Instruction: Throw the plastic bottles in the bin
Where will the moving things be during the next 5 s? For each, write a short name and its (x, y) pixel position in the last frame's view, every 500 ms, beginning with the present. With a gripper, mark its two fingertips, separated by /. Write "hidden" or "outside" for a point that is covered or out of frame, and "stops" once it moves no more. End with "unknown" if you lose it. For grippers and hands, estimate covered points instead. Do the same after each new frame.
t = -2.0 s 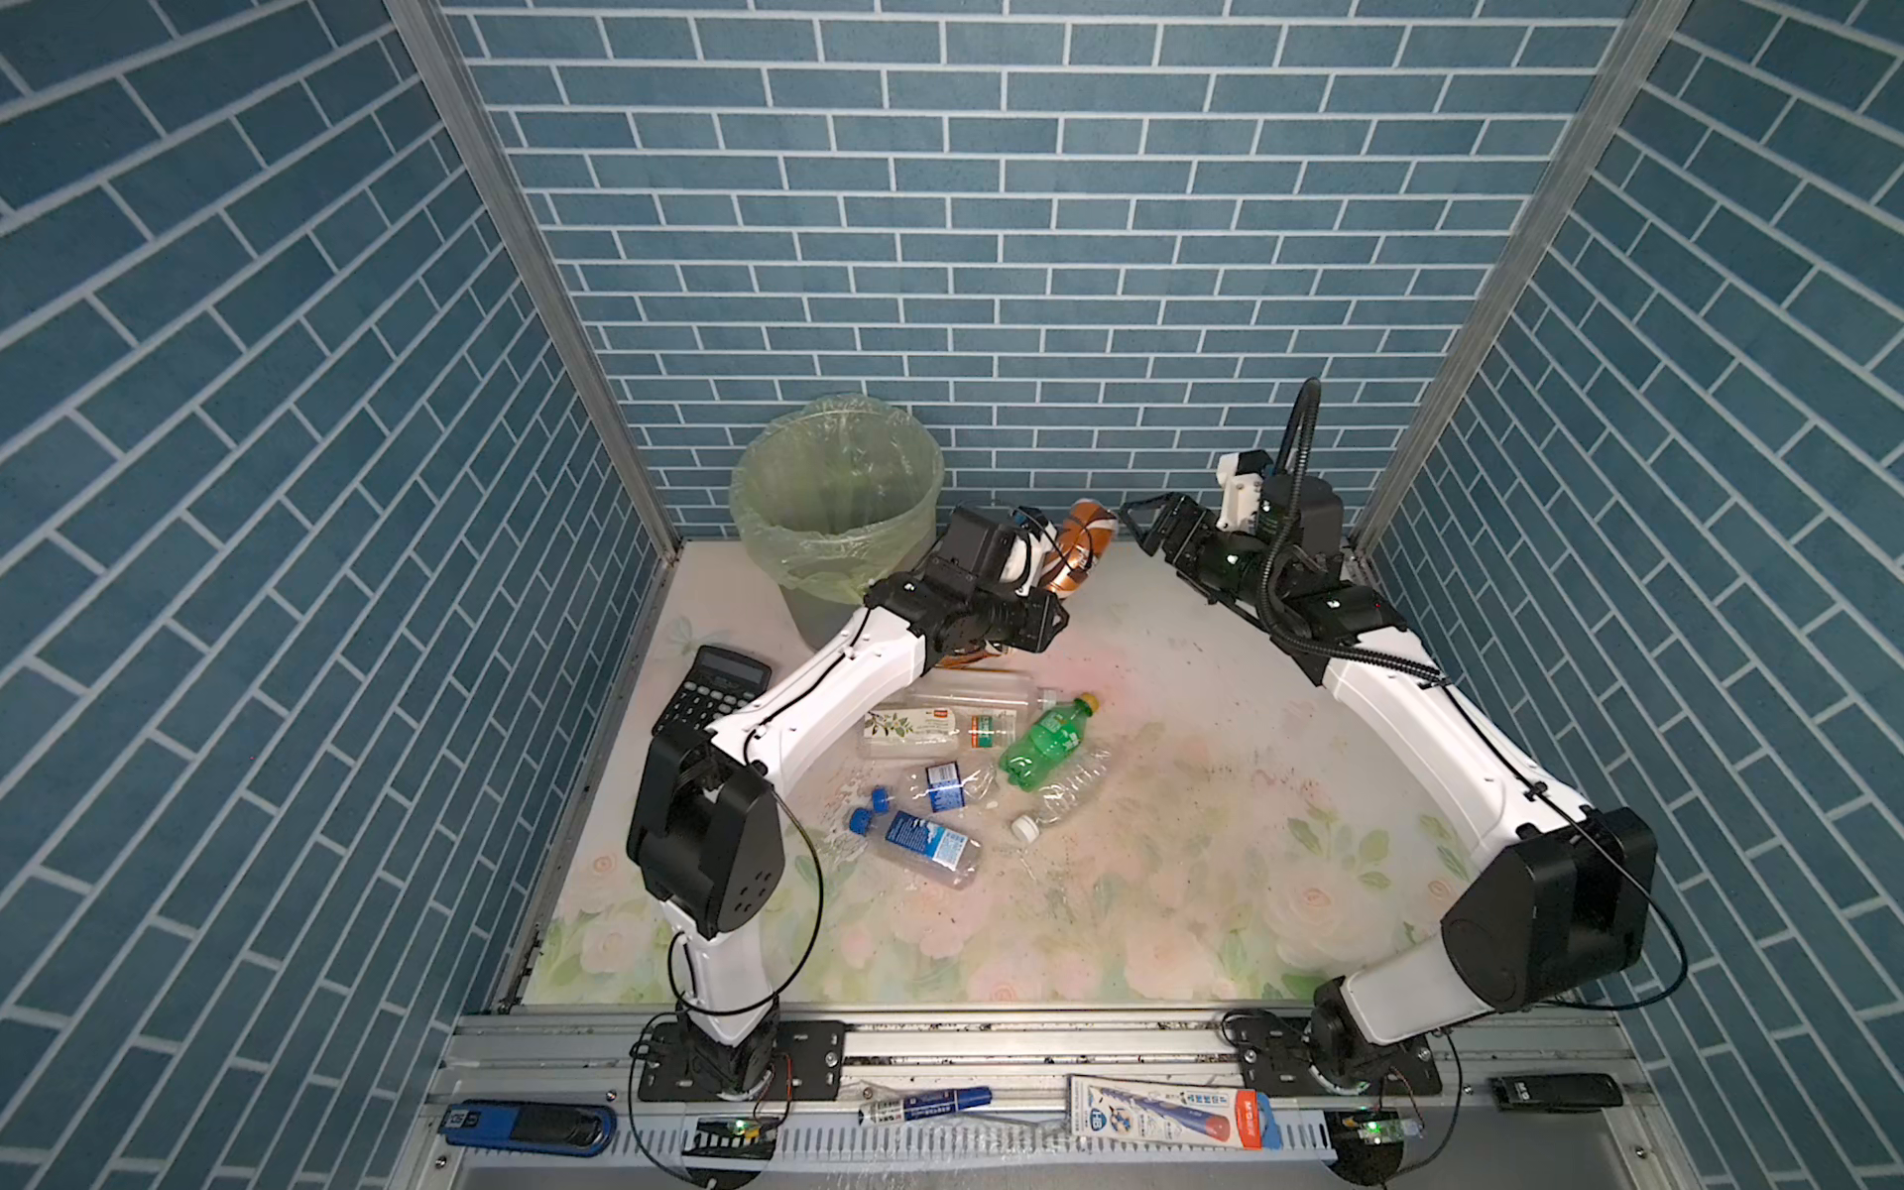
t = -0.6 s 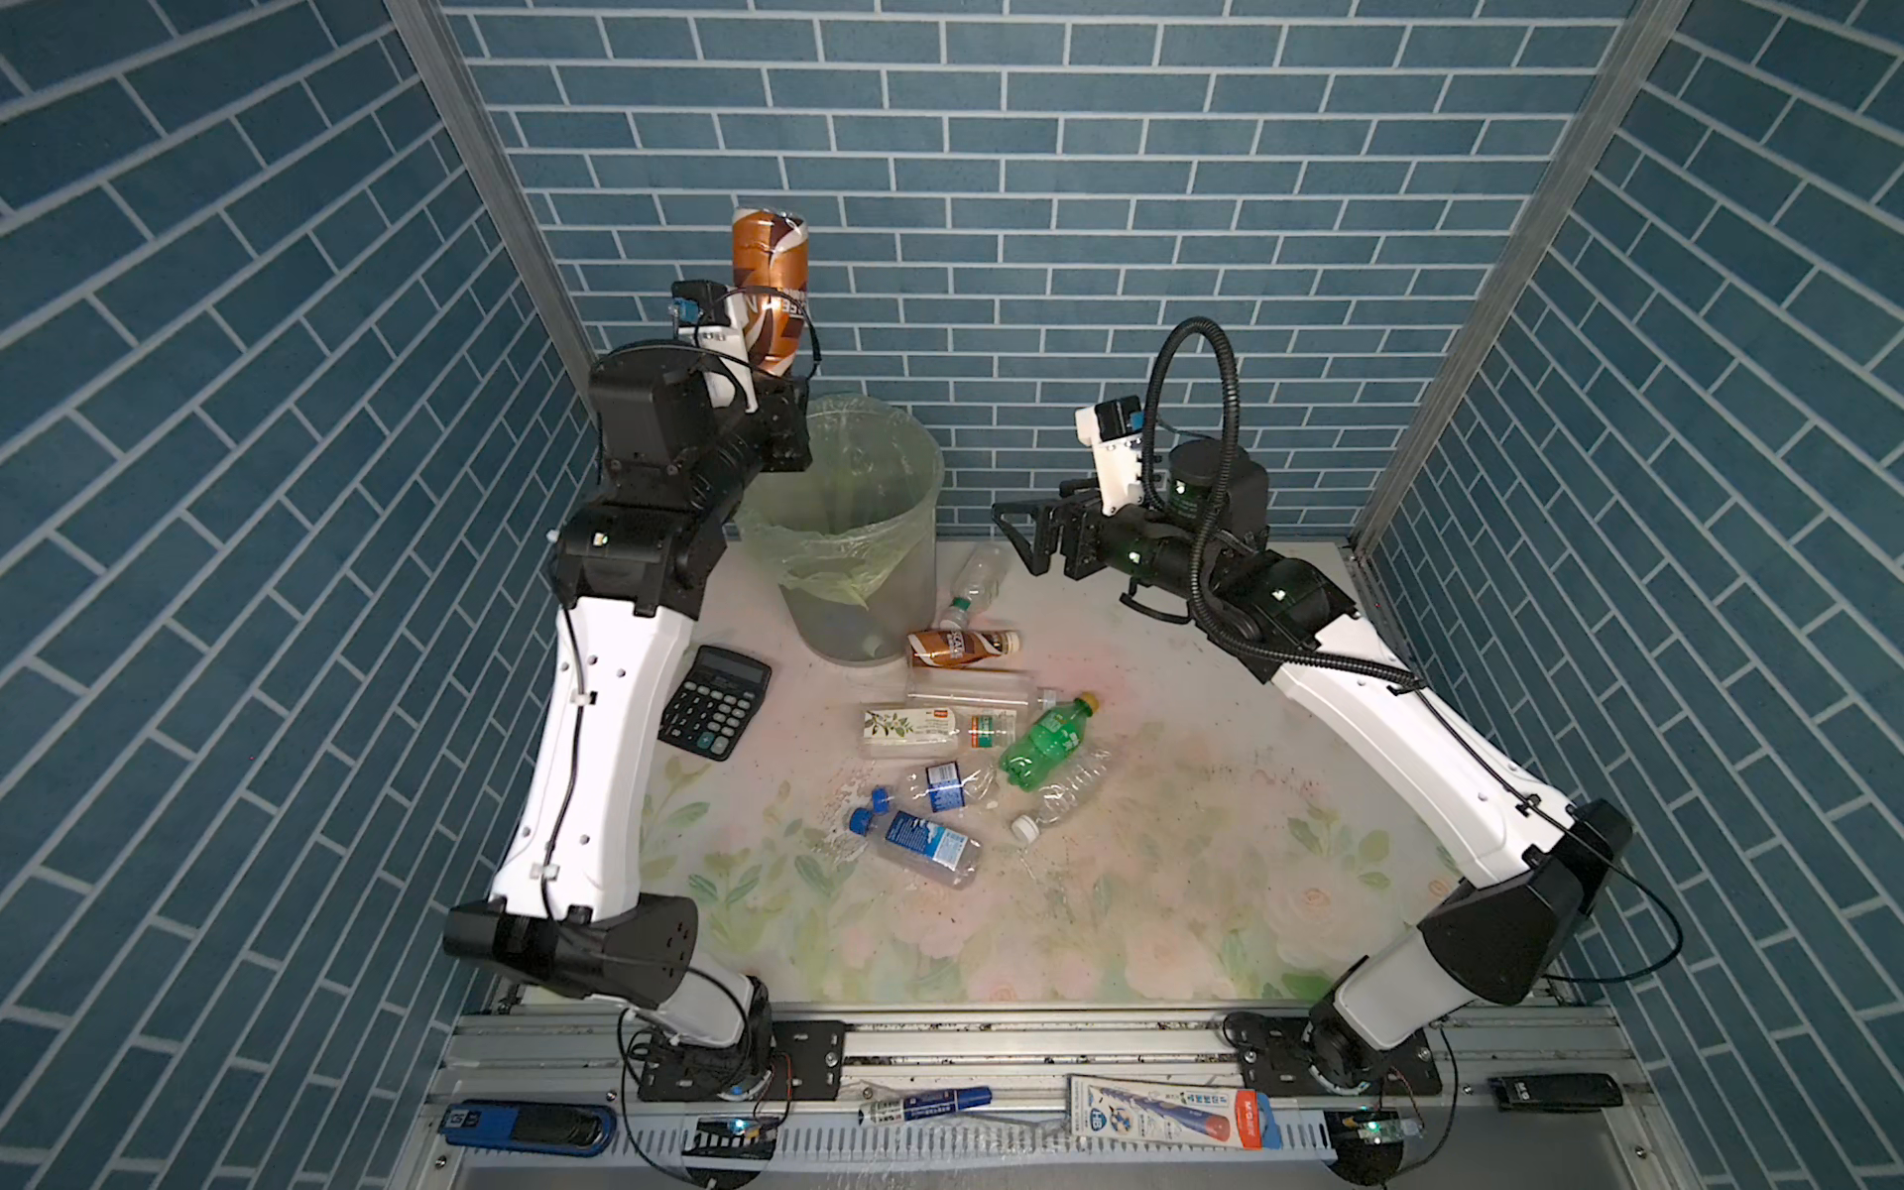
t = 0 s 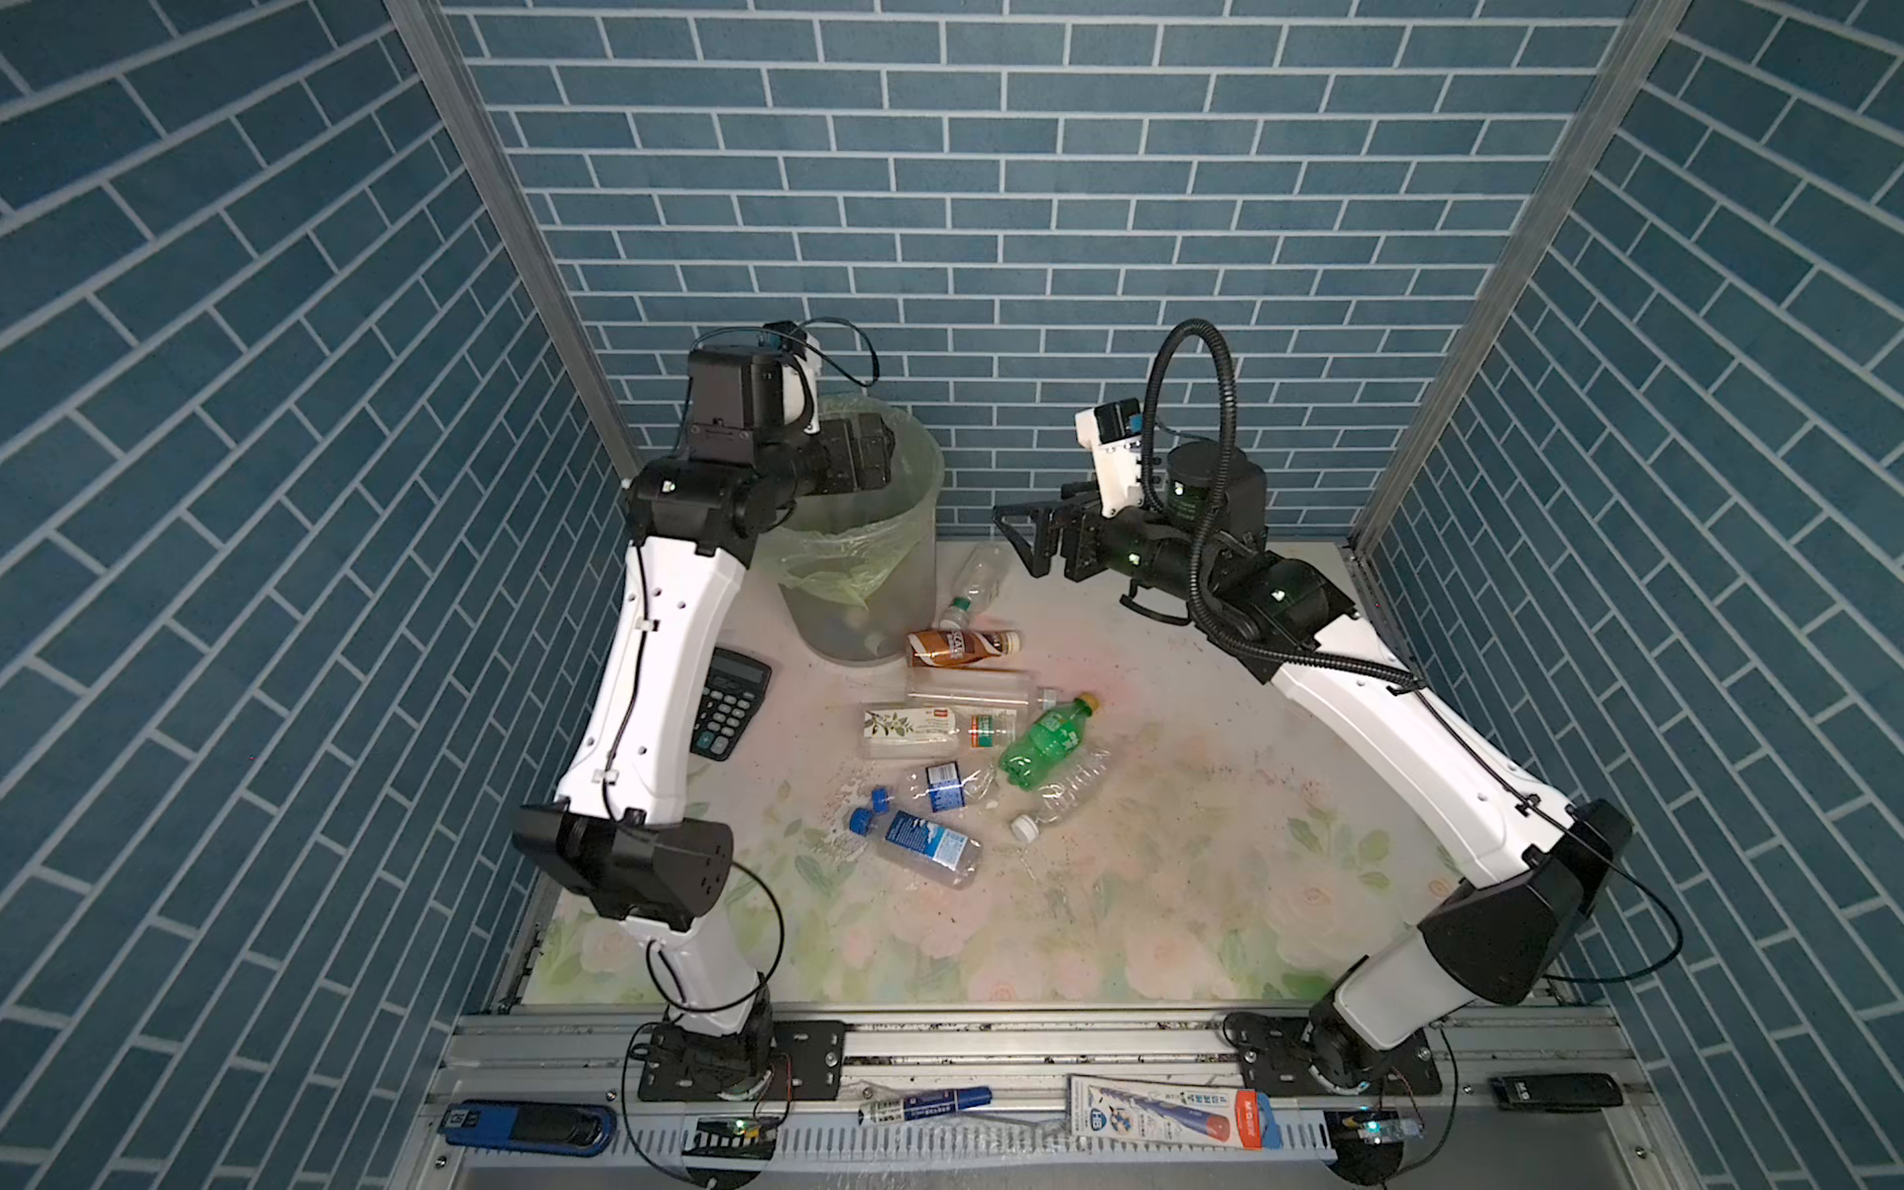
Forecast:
clear bottle with white cap: (1062, 794) (1062, 794) (1062, 794) (1062, 794) (1062, 794) (1064, 799) (1080, 818) (1132, 810) (1184, 784) (1189, 753) (1171, 703)
robot's left gripper: (809, 446)/(890, 439) (864, 485)/(946, 488) (897, 611)/(977, 615) (931, 710)/(1008, 715) (959, 703)/(1033, 706) (952, 734)/(1024, 736) (955, 728)/(1028, 732) (964, 740)/(1036, 744) (997, 758)/(1072, 771) (1019, 765)/(1094, 782) (1087, 732)/(1160, 752)
robot's right gripper: (995, 513)/(1059, 493) (1007, 541)/(1072, 524) (1064, 623)/(1132, 611) (1097, 746)/(1164, 752) (1069, 765)/(1132, 773) (1059, 767)/(1113, 775) (1061, 774)/(1109, 781) (1121, 759)/(1162, 768) (1182, 736)/(1222, 753) (1182, 719)/(1214, 736) (1166, 644)/(1193, 661)

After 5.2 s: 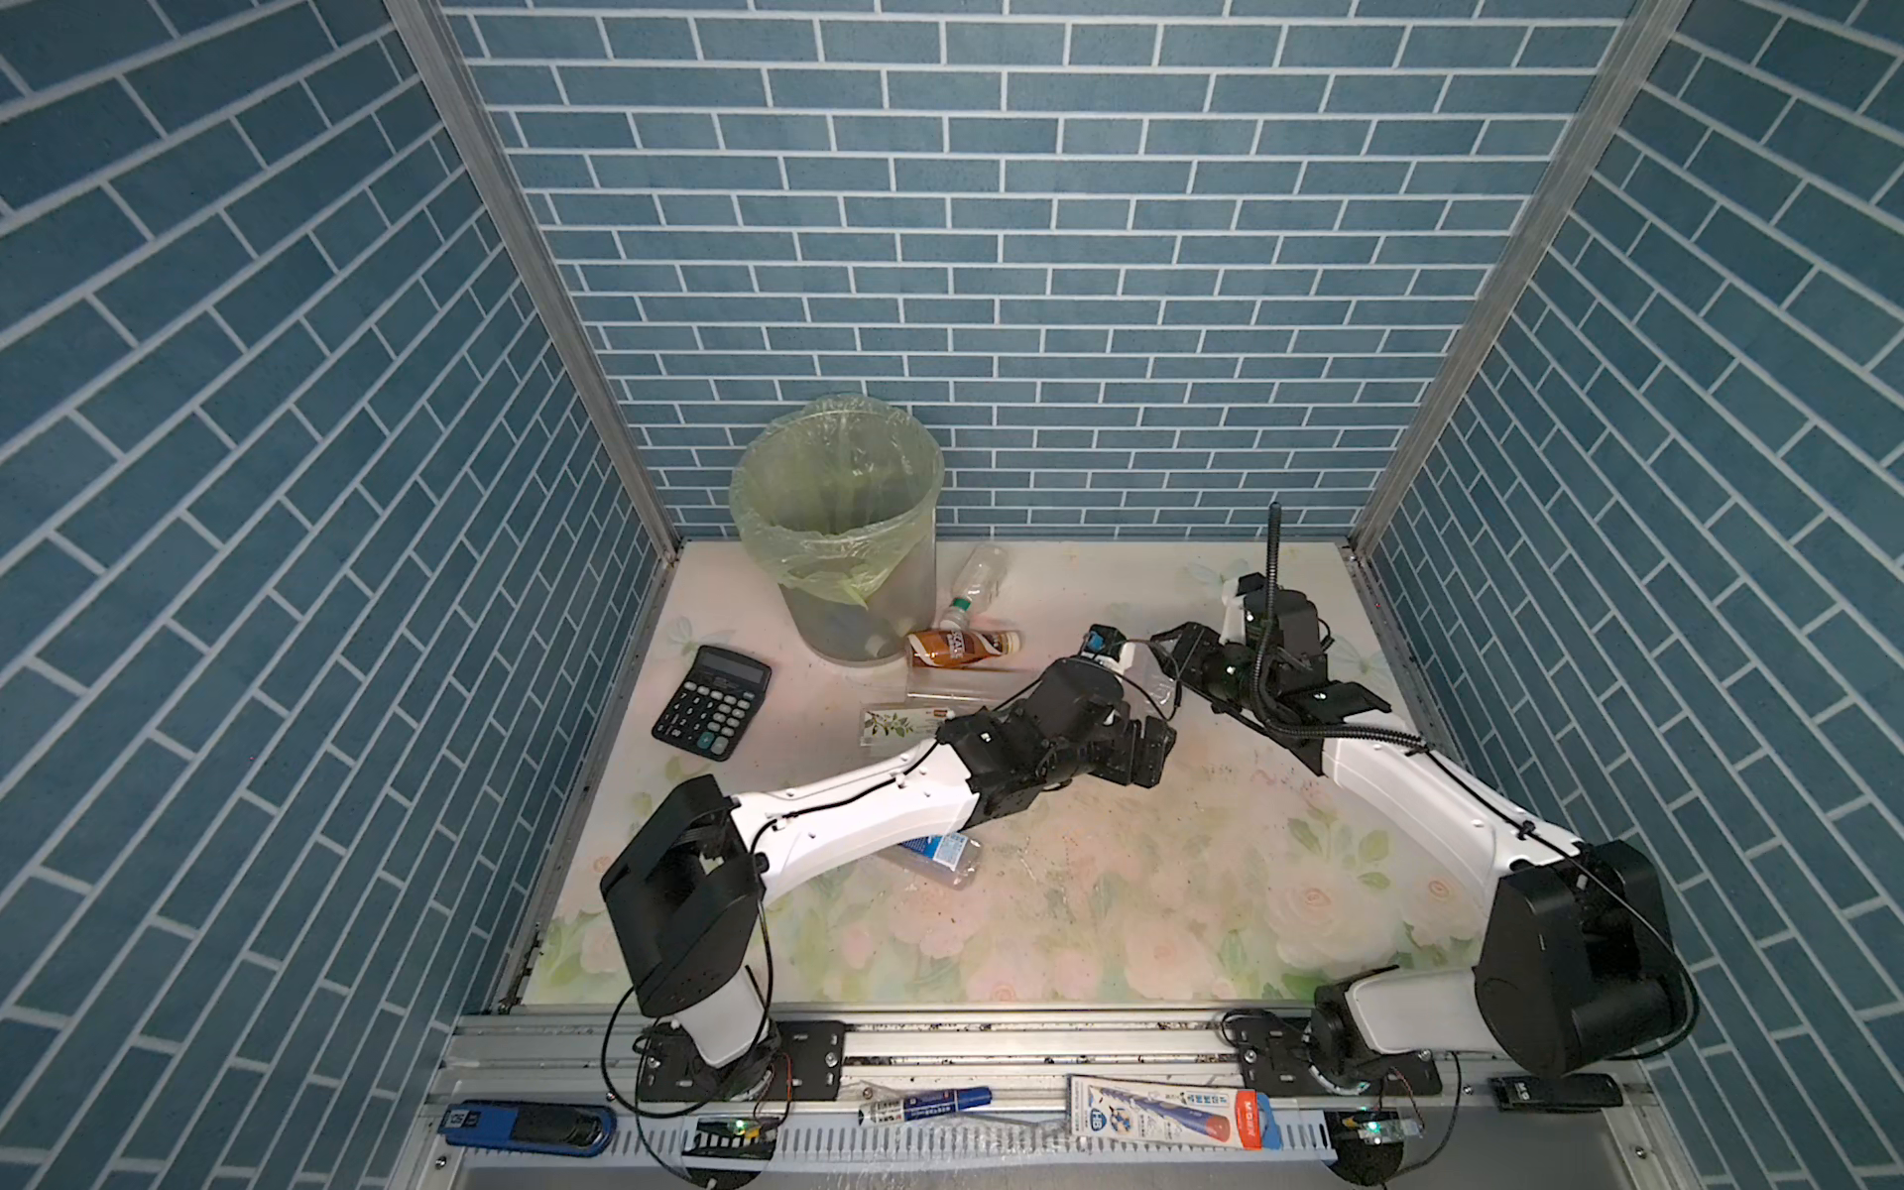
clear bottle with white cap: (1163, 684) (1151, 677) (1146, 675) (1116, 655) (1047, 556) (929, 421) hidden hidden hidden hidden hidden
robot's left gripper: (1106, 718)/(1173, 737) (1117, 713)/(1168, 726) (1130, 720)/(1155, 726) (1110, 707)/(1135, 713) (1035, 641)/(1062, 644) (911, 507)/(942, 507) (810, 432)/(866, 419) (818, 466)/(900, 452) (863, 531)/(943, 524) (912, 647)/(988, 648) (936, 689)/(1008, 687)
robot's right gripper: (1152, 641)/(1179, 658) (1138, 630)/(1163, 647) (1144, 619)/(1169, 636) (1136, 606)/(1171, 630) (1112, 561)/(1163, 585) (1048, 519)/(1105, 502) (1002, 525)/(1062, 501) (986, 542)/(1044, 520) (1021, 566)/(1079, 554) (1047, 631)/(1110, 628) (1037, 653)/(1098, 658)

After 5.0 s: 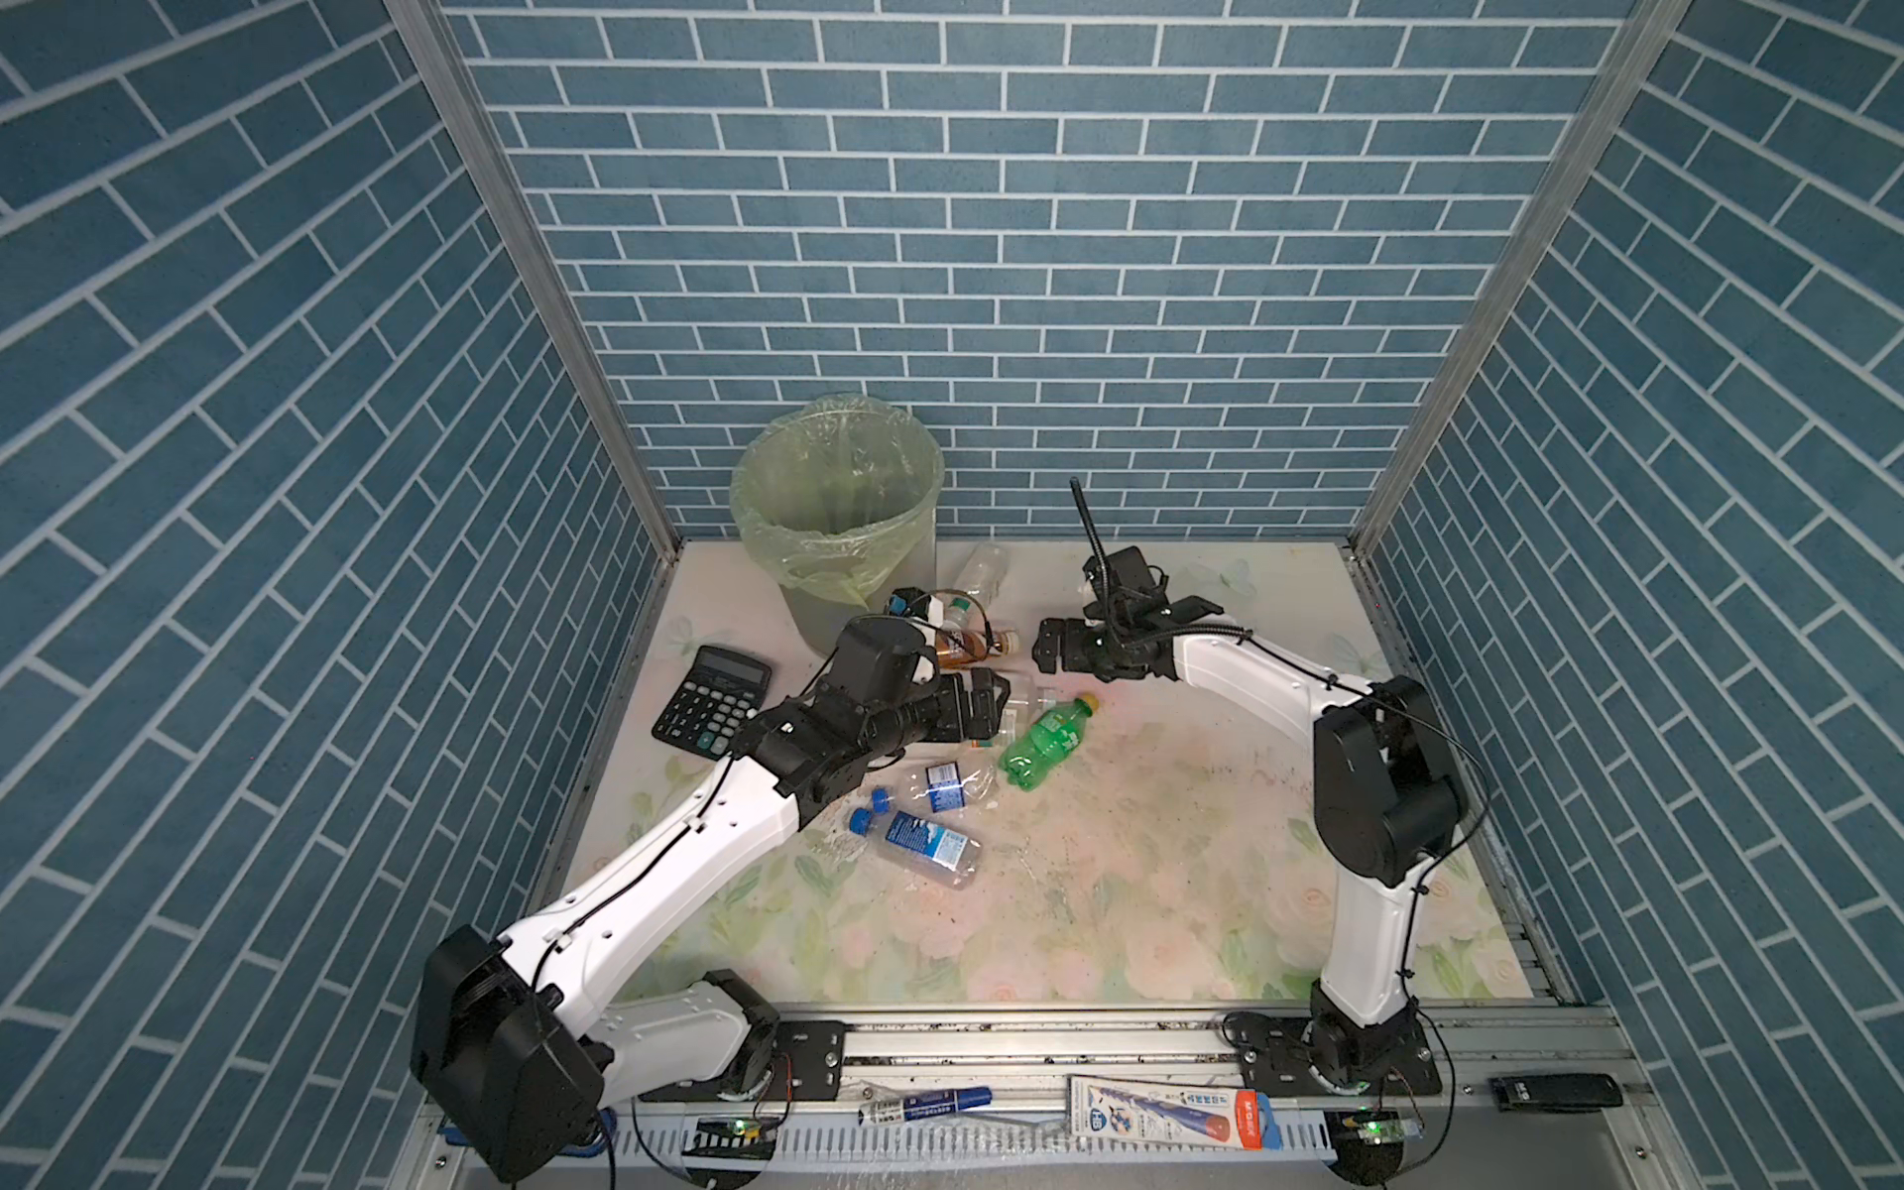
clear bottle with green band: (973, 586) (973, 586) (973, 586) (973, 586) (970, 586) (970, 585) (972, 581) (982, 577) (1011, 579) (1051, 589) (1072, 589)
robot's left gripper: (936, 689)/(1008, 687) (923, 695)/(995, 692) (908, 694)/(978, 685) stops
robot's right gripper: (1036, 652)/(1098, 658) (994, 610)/(1050, 624) (959, 596)/(1014, 609) (950, 607)/(1005, 620) (946, 601)/(1000, 619) (946, 593)/(999, 614) (953, 590)/(1006, 611) (970, 583)/(1022, 605) (999, 585)/(1052, 608) (1041, 604)/(1090, 623) (1061, 618)/(1101, 629)

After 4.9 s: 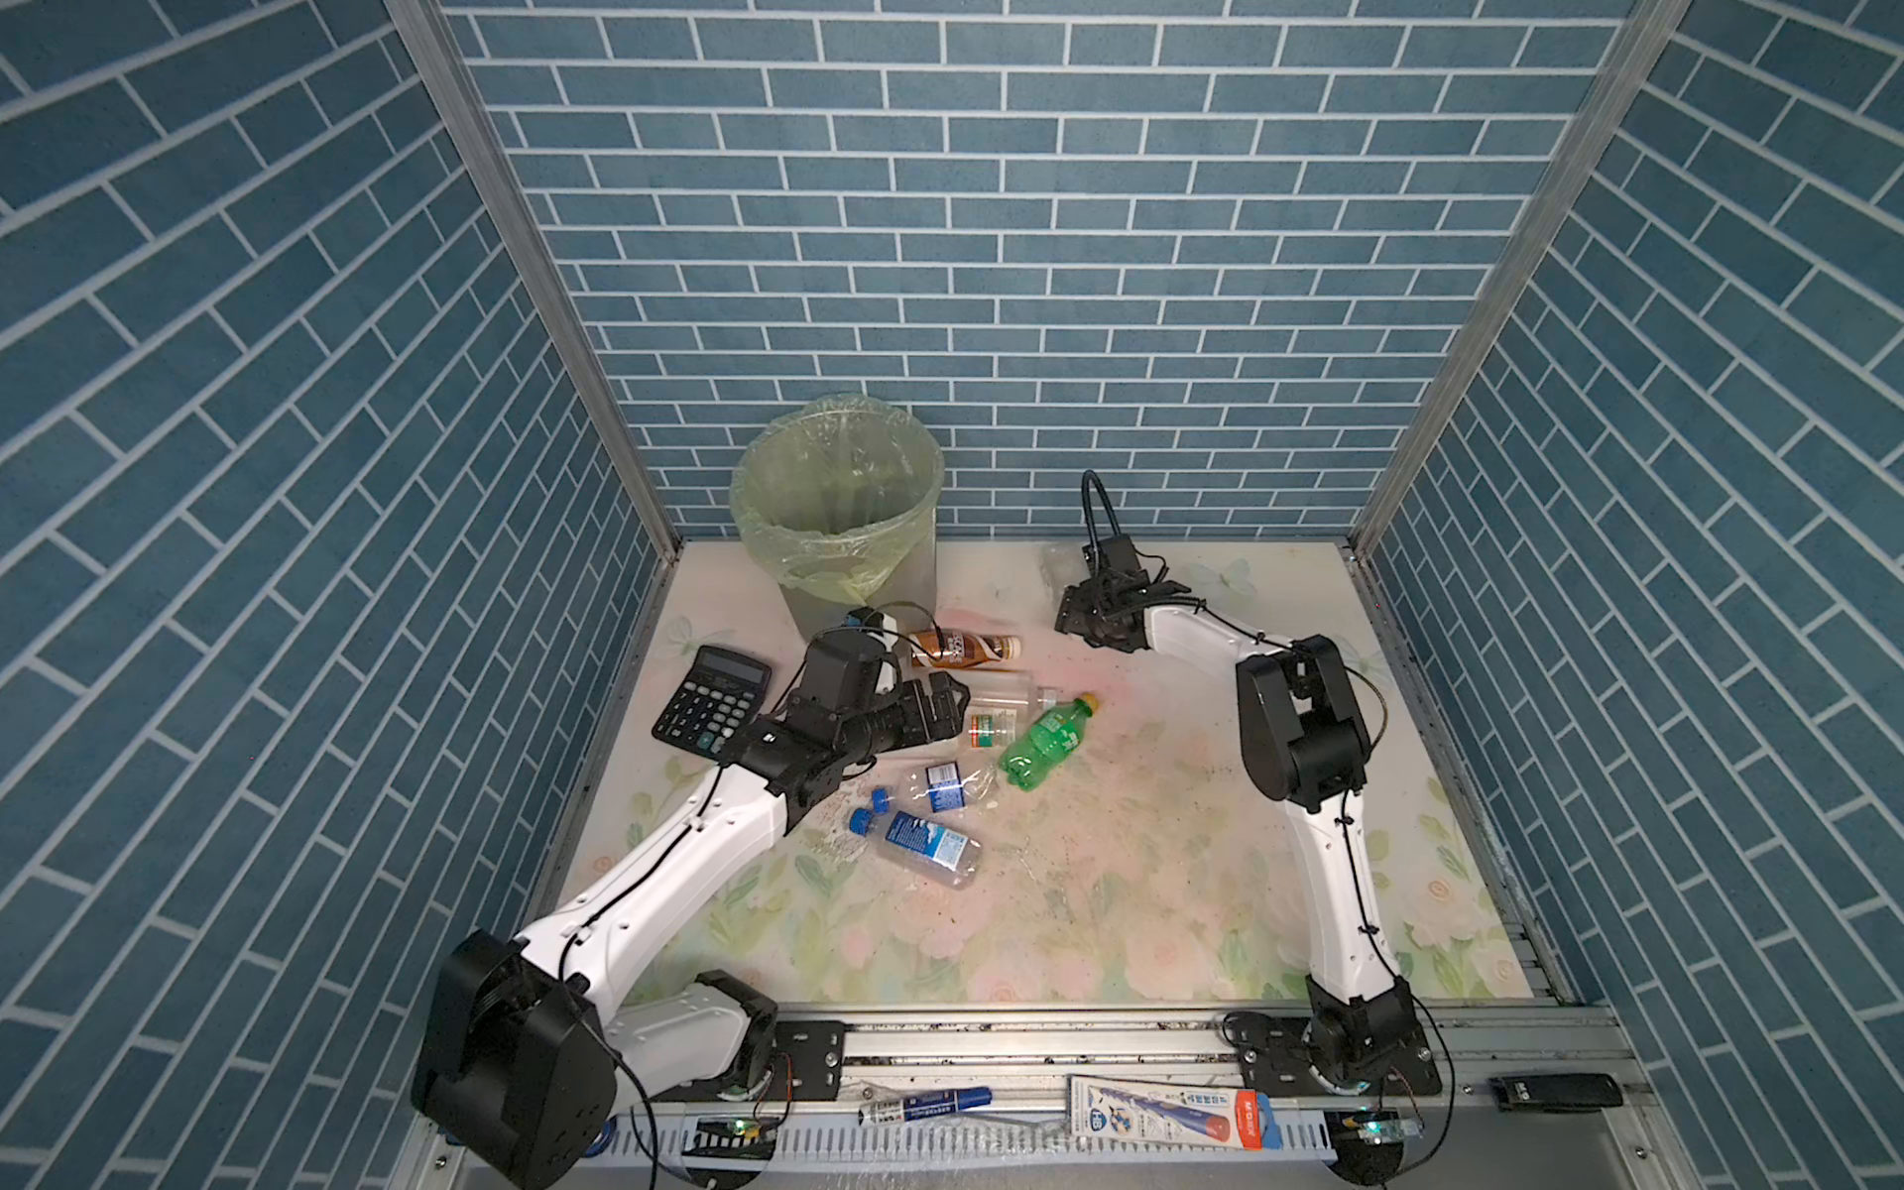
clear bottle with green band: (1071, 589) (1074, 589) (1077, 589) (1090, 586) (1094, 578) (1098, 569) (1101, 582) (1101, 586) (1088, 597) (1063, 587) (991, 493)
robot's left gripper: (901, 708)/(967, 693) (896, 710)/(963, 695) (899, 693)/(966, 680) (942, 630)/(1008, 620) (996, 566)/(1056, 550) (1032, 547)/(1090, 529) (1074, 540)/(1110, 527) (1083, 535)/(1114, 522) (1078, 537)/(1111, 526) (1045, 537)/(1080, 527) (963, 414)/(1007, 407)
robot's right gripper: (1060, 615)/(1104, 628) (1064, 622)/(1088, 628) (1068, 629)/(1093, 634) (1083, 634)/(1108, 640) (1093, 616)/(1117, 620) (1091, 616)/(1114, 619) (1094, 633)/(1117, 635) (1092, 636)/(1116, 638) (1093, 635)/(1121, 637) (1090, 625)/(1138, 627) (1062, 549)/(1124, 535)

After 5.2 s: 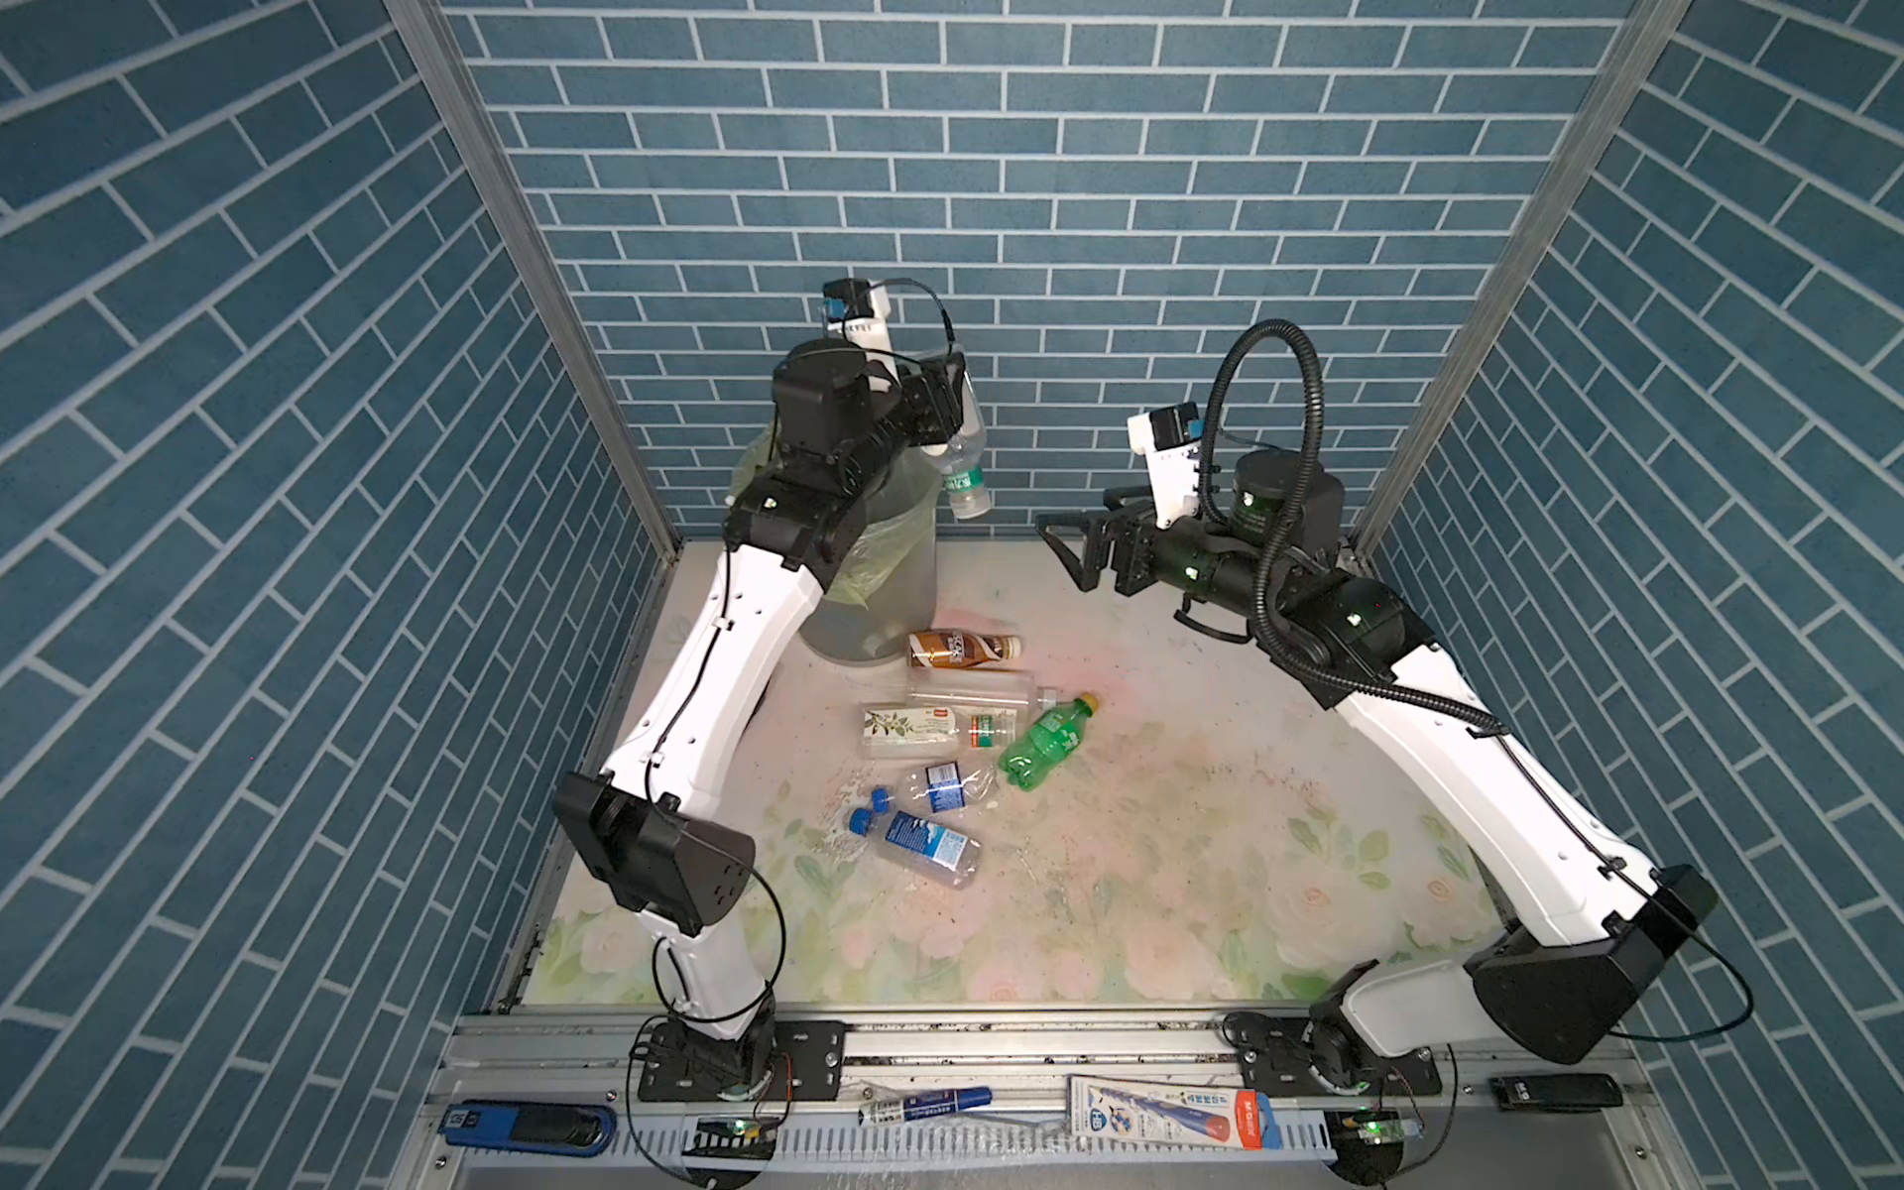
clear bottle with green band: (961, 452) (854, 330) hidden hidden hidden hidden hidden hidden hidden hidden hidden
robot's left gripper: (912, 365)/(960, 359) (784, 227)/(847, 225) (797, 381)/(875, 377) (822, 331)/(914, 330) (925, 499)/(1003, 503) (945, 643)/(1017, 643) (947, 707)/(1015, 707) (939, 713)/(1007, 713) (936, 727)/(1004, 725) stops
robot's right gripper: (1039, 522)/(1102, 499) (1002, 508)/(1065, 477) (996, 514)/(1058, 484) (1004, 550)/(1067, 525) (1064, 606)/(1132, 598) (1073, 691)/(1139, 698) (1044, 736)/(1106, 744) (1037, 745)/(1099, 754) (1025, 710)/(1088, 720) stops

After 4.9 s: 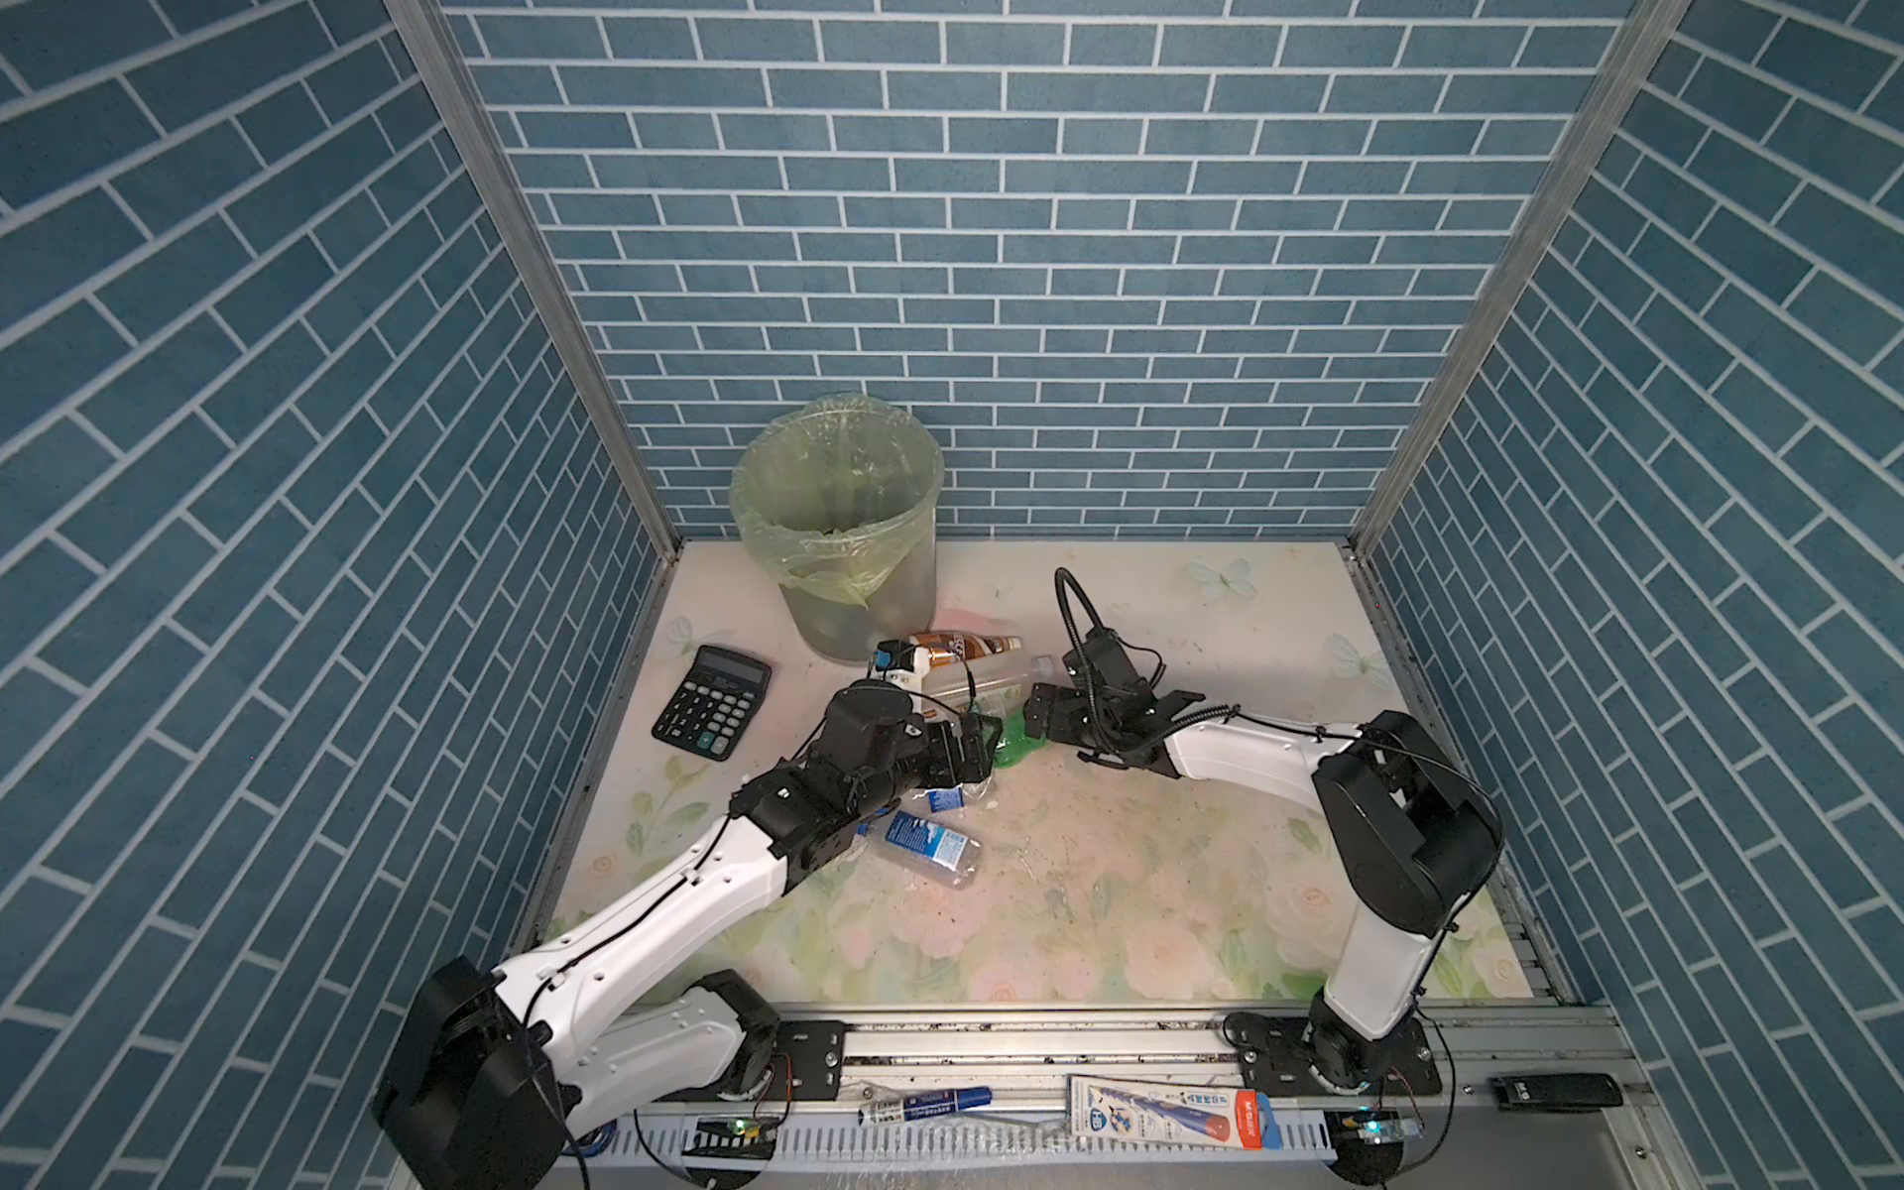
green soda bottle: (1029, 732) (1046, 750) (1059, 765) (1116, 765) (1133, 765) (1131, 713) (1129, 660) (1123, 633) (1113, 628) stops
robot's left gripper: (933, 729)/(1001, 726) (931, 736)/(999, 732) (933, 738)/(1000, 735) (934, 741)/(1002, 738) (969, 745)/(1038, 746) (1016, 691)/(1087, 700) (1054, 658)/(1123, 670) (1071, 660)/(1139, 670) (1077, 661)/(1134, 670) stops
robot's right gripper: (1027, 709)/(1089, 722) (1028, 722)/(1089, 735) (1044, 725)/(1089, 735) (1105, 723)/(1143, 736) (1123, 720)/(1161, 733) (1117, 631)/(1152, 646) (1117, 602)/(1151, 617) (1104, 602)/(1135, 620) (1100, 592)/(1129, 611) stops

